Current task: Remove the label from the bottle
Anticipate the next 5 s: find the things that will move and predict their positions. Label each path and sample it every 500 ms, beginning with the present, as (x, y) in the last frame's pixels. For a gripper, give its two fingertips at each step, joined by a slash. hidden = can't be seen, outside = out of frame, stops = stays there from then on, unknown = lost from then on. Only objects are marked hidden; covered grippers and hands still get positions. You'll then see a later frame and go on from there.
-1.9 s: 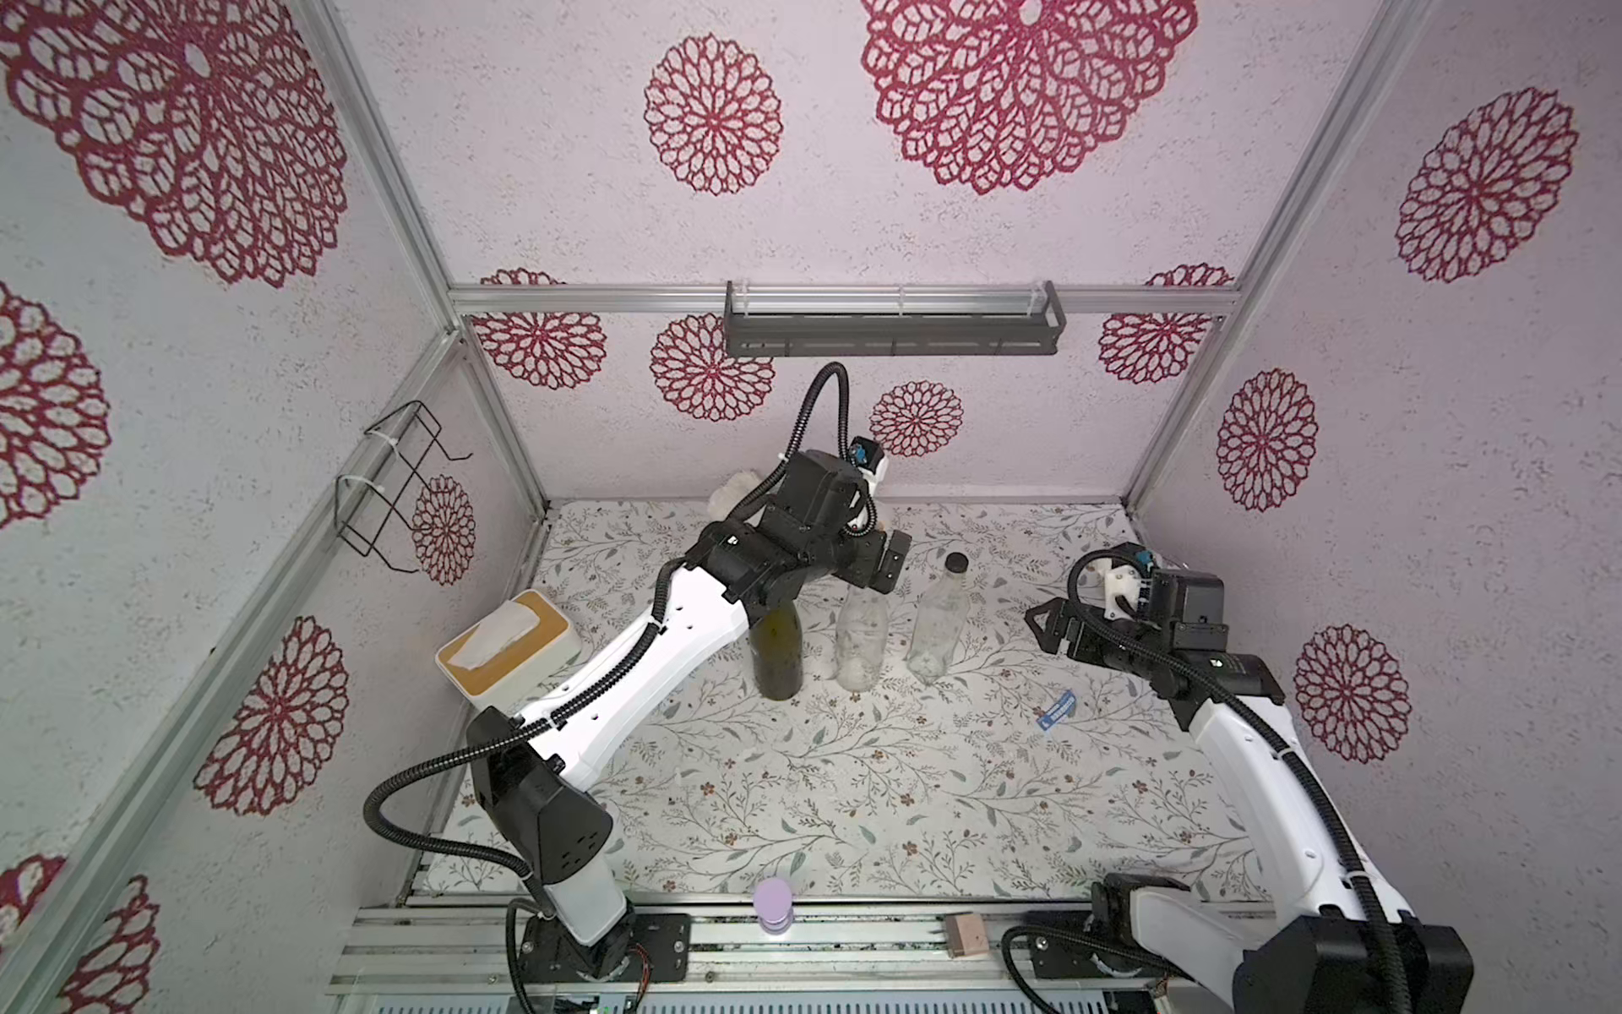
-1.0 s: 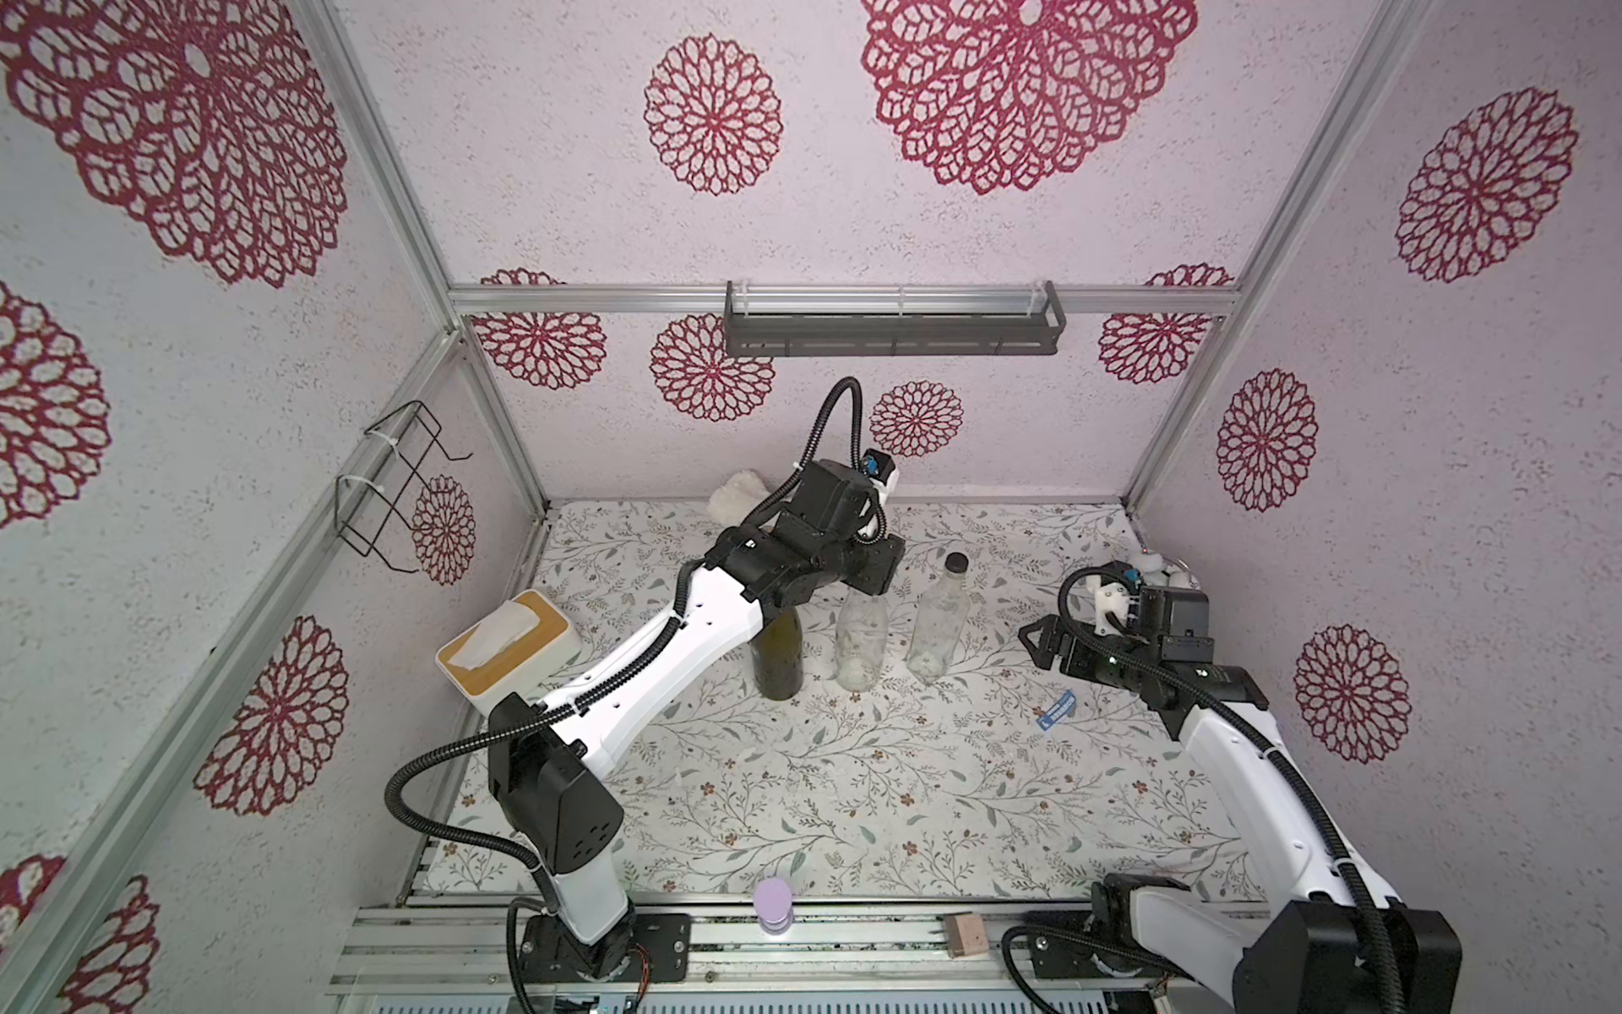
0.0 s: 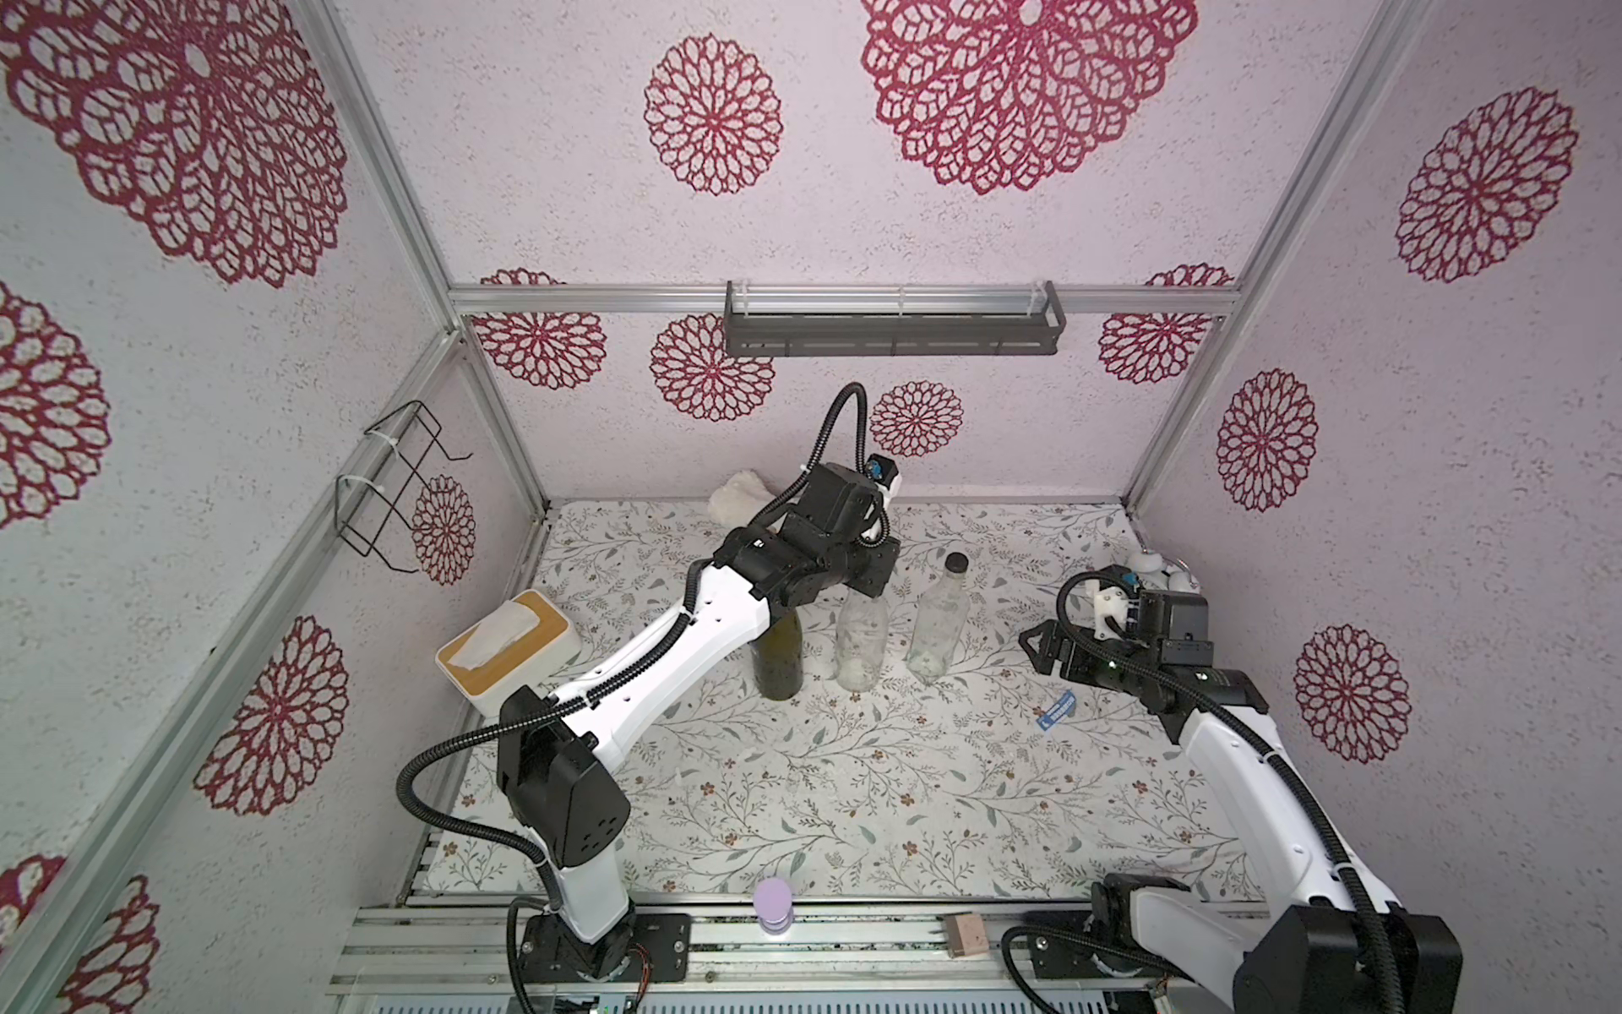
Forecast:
clear glass bottle with cork: (862, 631) (862, 631) (862, 631) (864, 632) (873, 635) (876, 644) (885, 657) stops
robot's left gripper: (865, 541)/(895, 554) (868, 547)/(891, 557) (869, 549)/(889, 558) (869, 550)/(890, 559) (884, 556)/(905, 565) (871, 567)/(895, 573) (886, 590)/(911, 594) (880, 590)/(940, 601) (883, 592)/(958, 626) (862, 608)/(917, 660) (872, 597)/(914, 642)
robot's right gripper: (1022, 638)/(1075, 650) (1021, 644)/(1073, 656) (1021, 638)/(1073, 651) (1021, 640)/(1073, 652) (1021, 644)/(1073, 656) (1003, 648)/(1054, 655) (980, 672)/(1031, 675) stops

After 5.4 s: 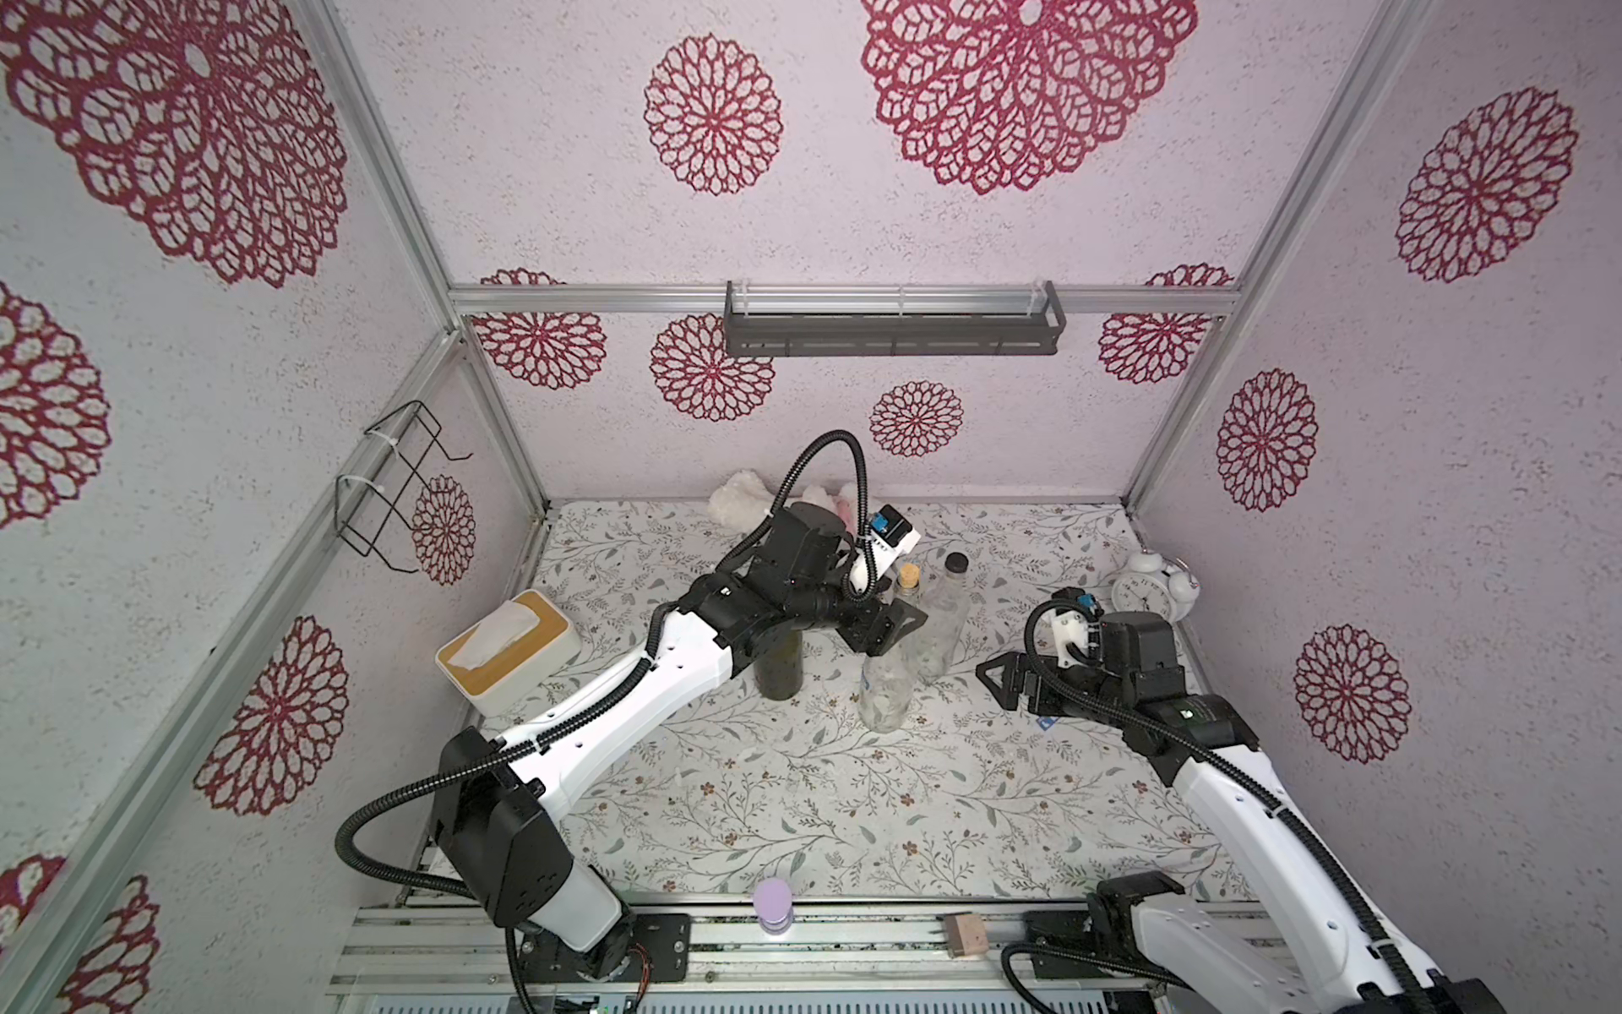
robot's left gripper: (890, 584)/(923, 618) (904, 585)/(919, 603) (906, 584)/(922, 599) (887, 570)/(909, 581) (882, 578)/(906, 582) (869, 581)/(918, 585) (848, 580)/(927, 601) (836, 576)/(897, 616) (858, 580)/(906, 621) (868, 567)/(907, 598) (878, 577)/(903, 597)

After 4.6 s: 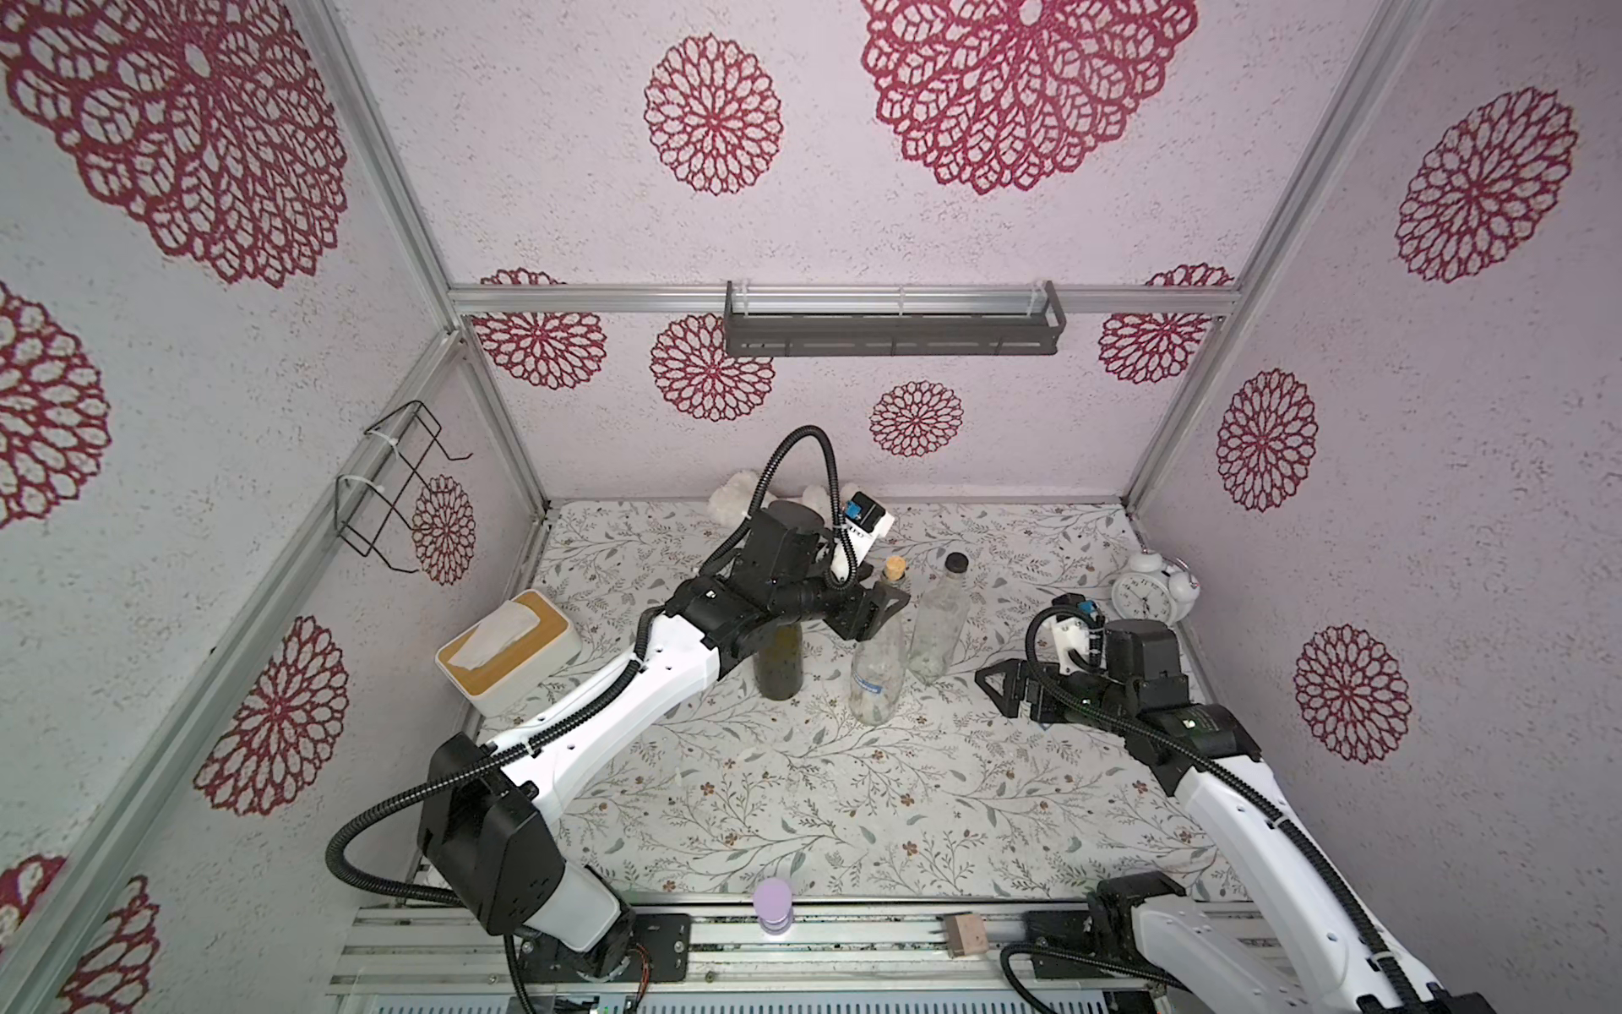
robot's left gripper: (871, 571)/(906, 598) (881, 577)/(903, 595) (883, 577)/(900, 590) (892, 584)/(911, 597) (880, 575)/(902, 582) (880, 590)/(906, 596) (858, 579)/(930, 594) (848, 593)/(912, 630) (872, 602)/(924, 646) (862, 581)/(916, 622) (872, 580)/(911, 610)

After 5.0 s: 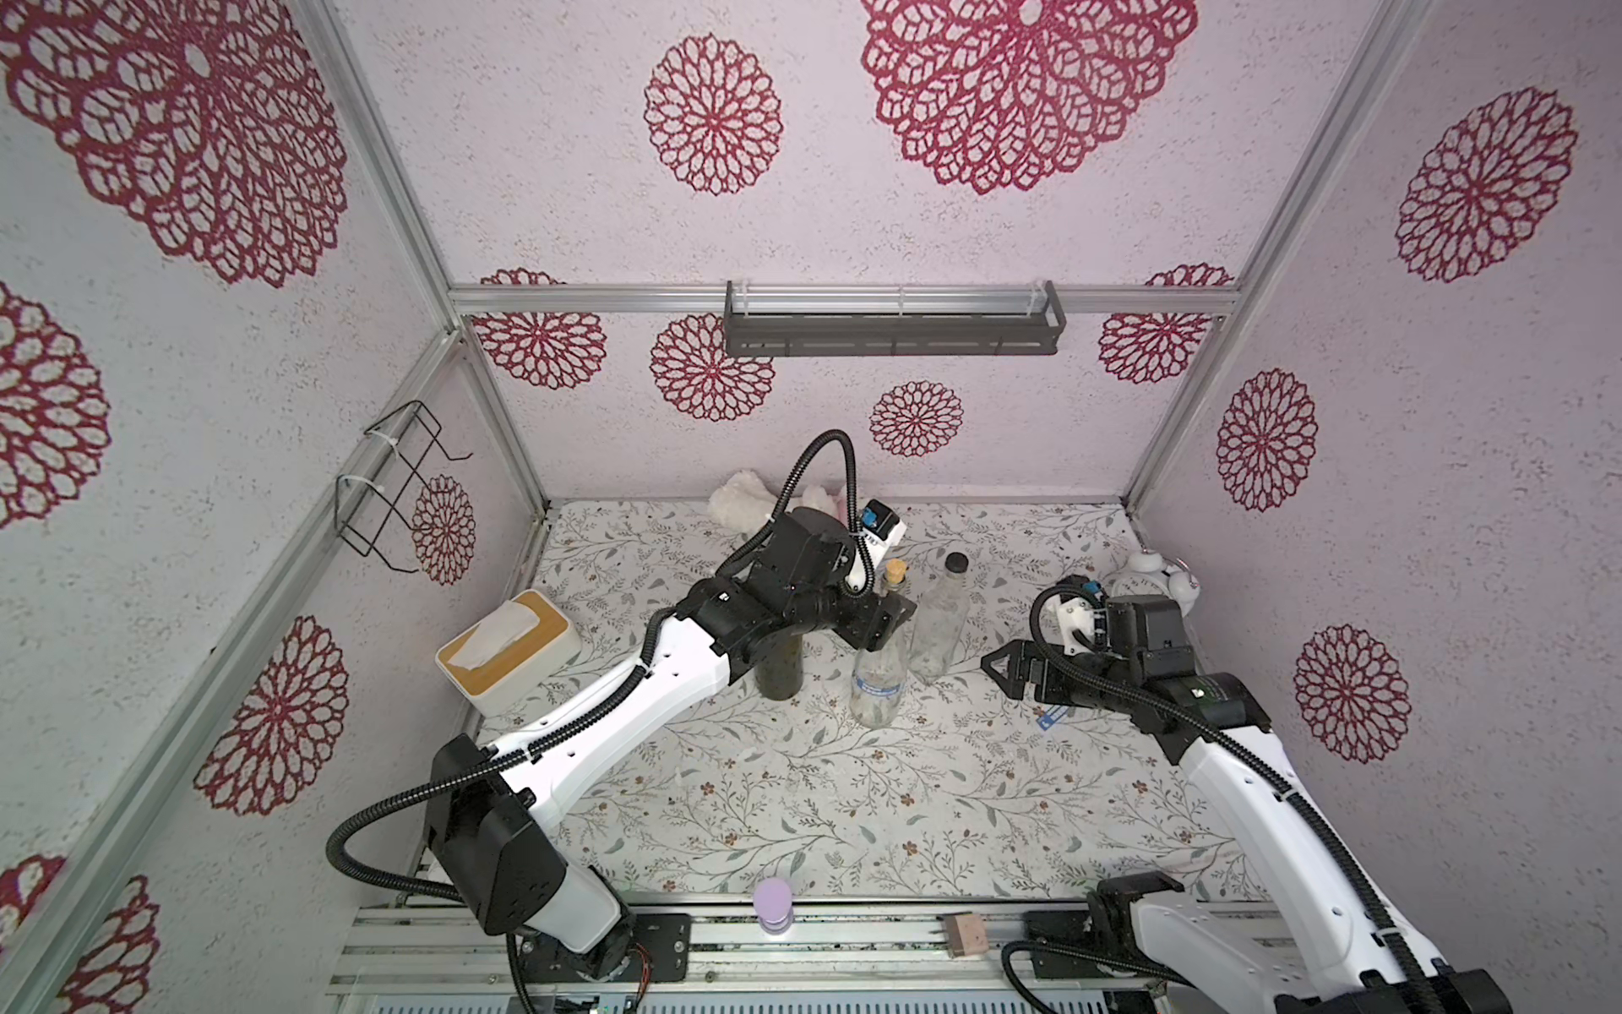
robot's left gripper: (873, 580)/(912, 609) (886, 584)/(907, 599) (885, 586)/(904, 598) (854, 585)/(876, 592) (850, 590)/(873, 595) (853, 589)/(896, 596) (854, 591)/(929, 614) (832, 601)/(895, 643) (835, 597)/(884, 635) (855, 597)/(888, 624) (871, 591)/(888, 605)

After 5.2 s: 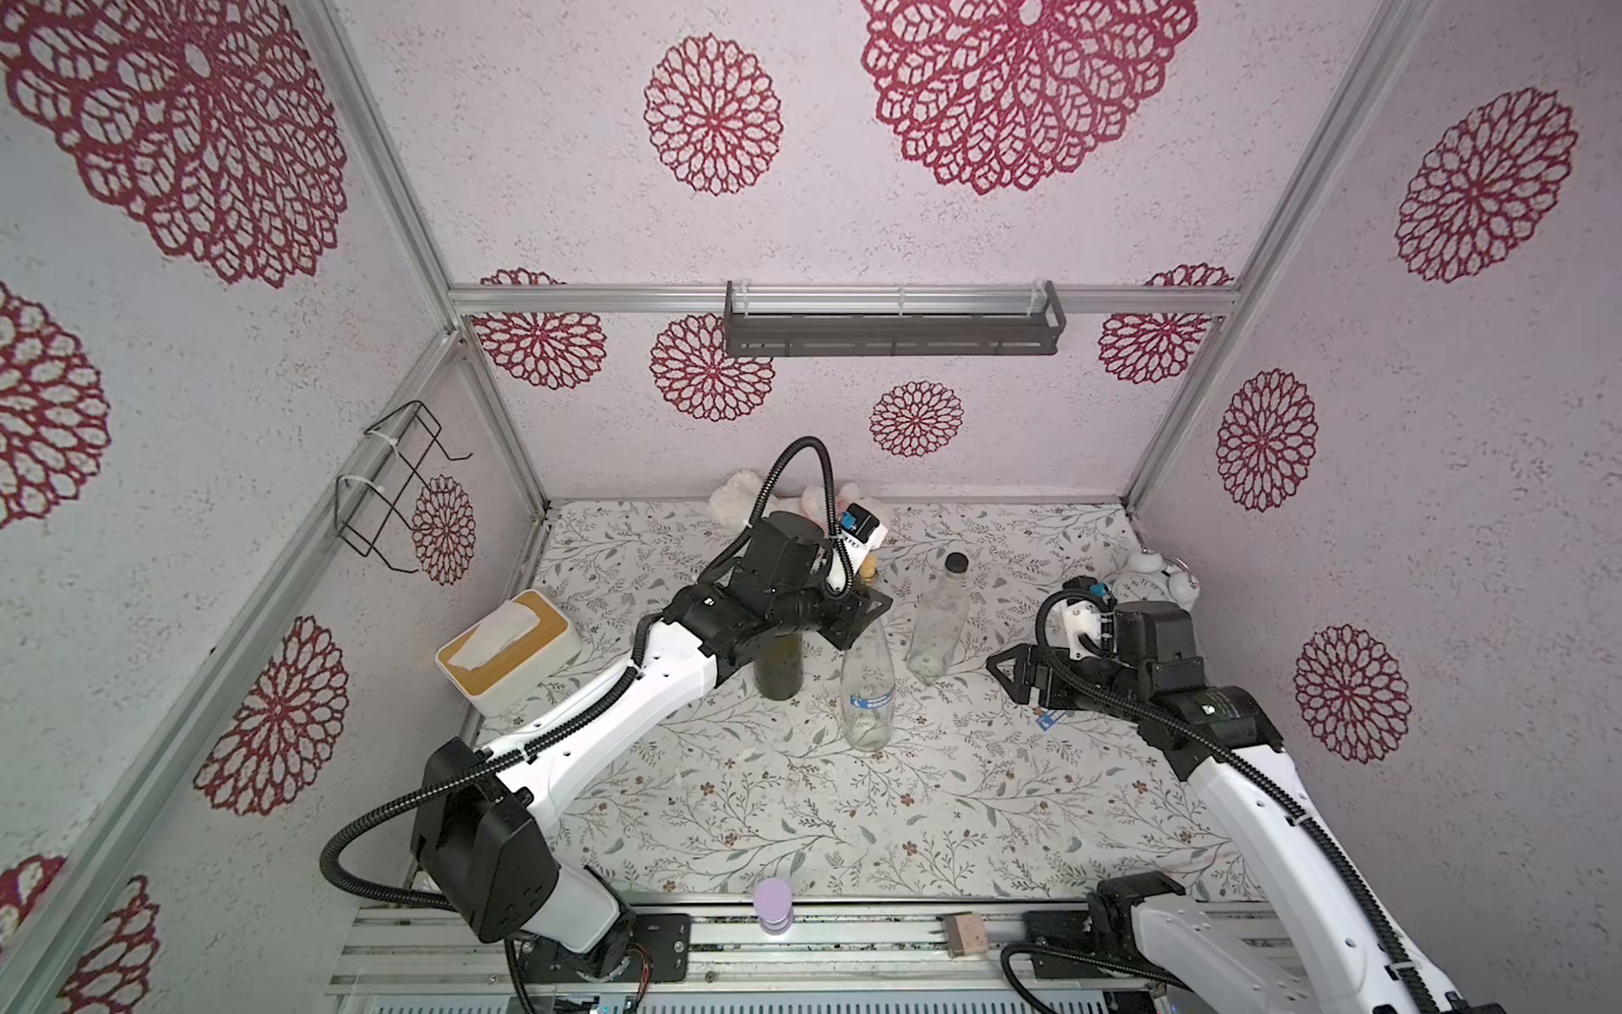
robot's left gripper: (871, 590)/(888, 602) (886, 574)/(908, 585) (878, 587)/(902, 594) (875, 595)/(901, 601) (858, 586)/(930, 601) (866, 592)/(938, 628) (838, 604)/(900, 644) (840, 608)/(892, 645) (856, 596)/(904, 629) (877, 581)/(912, 604) (885, 583)/(907, 598)
robot's right gripper: (989, 663)/(1040, 667) (993, 658)/(1045, 659) (984, 668)/(1036, 666) (978, 679)/(1030, 676) (977, 678)/(1029, 675) (978, 678)/(1033, 674) (978, 693)/(1031, 693) (979, 689)/(1035, 687) (956, 689)/(1009, 682) (950, 687)/(1002, 678) (948, 683)/(1000, 673)

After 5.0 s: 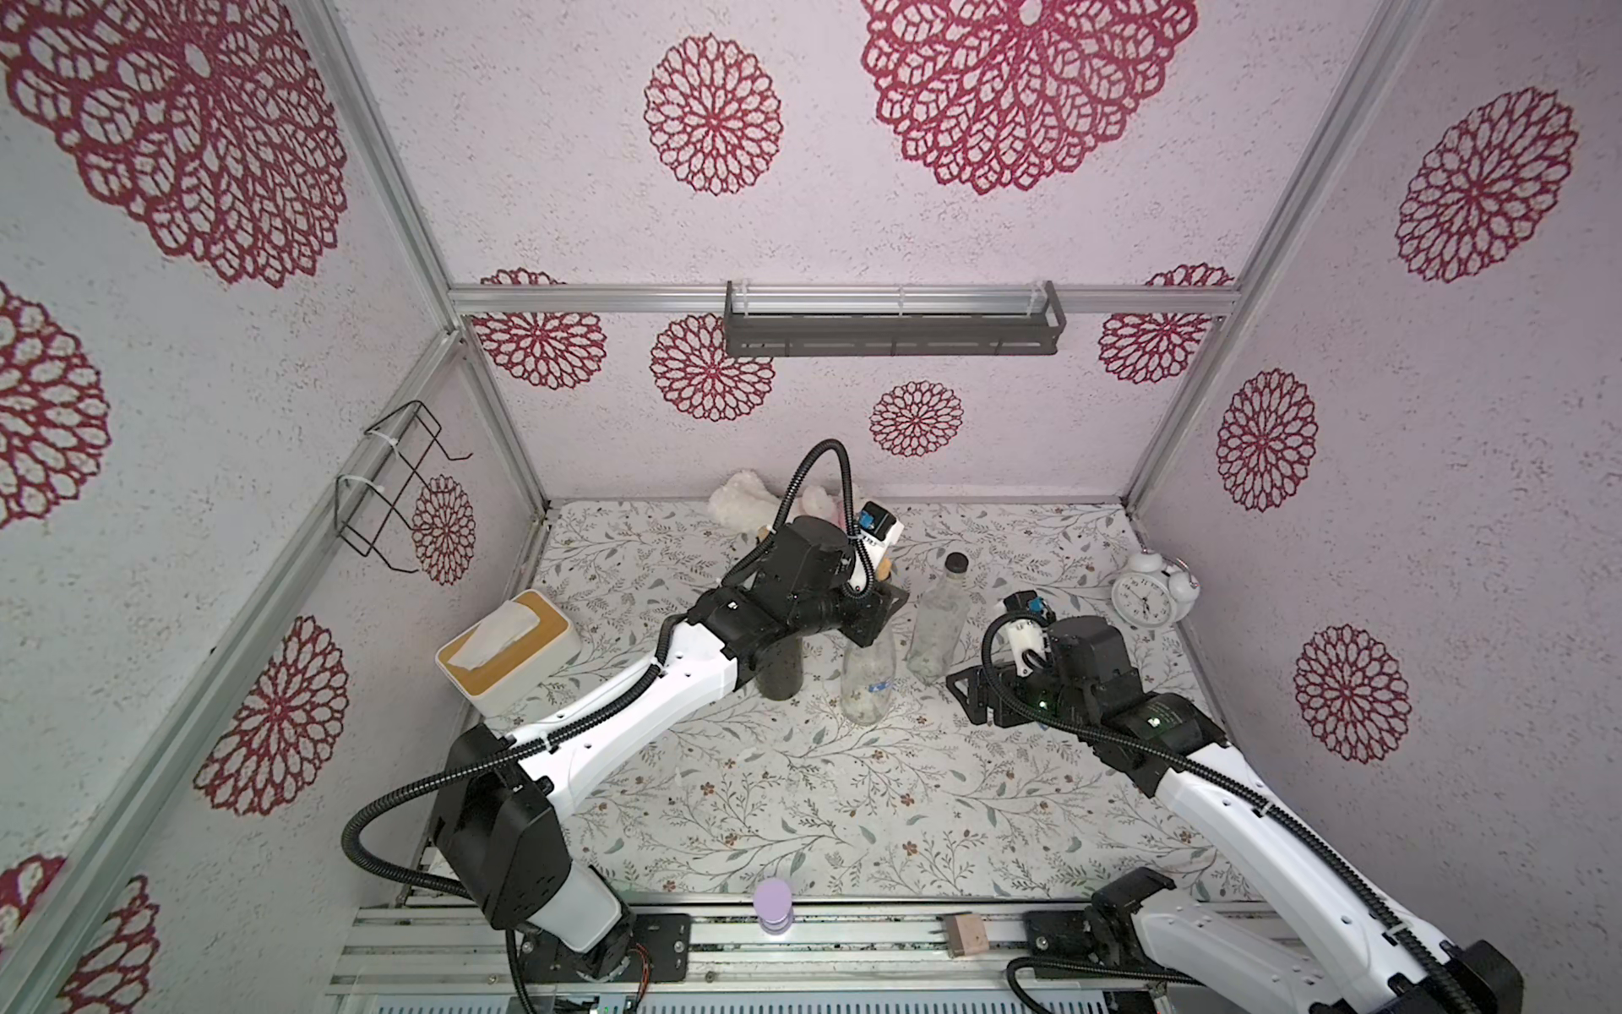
robot's right gripper: (948, 683)/(1000, 673) (953, 686)/(1001, 676) (955, 685)/(1002, 675) (956, 689)/(1007, 678) (956, 696)/(1003, 685) (950, 694)/(996, 684) (947, 694)/(992, 684) (942, 687)/(986, 678) (922, 687)/(966, 673) (894, 703)/(939, 685) (891, 697)/(935, 682)

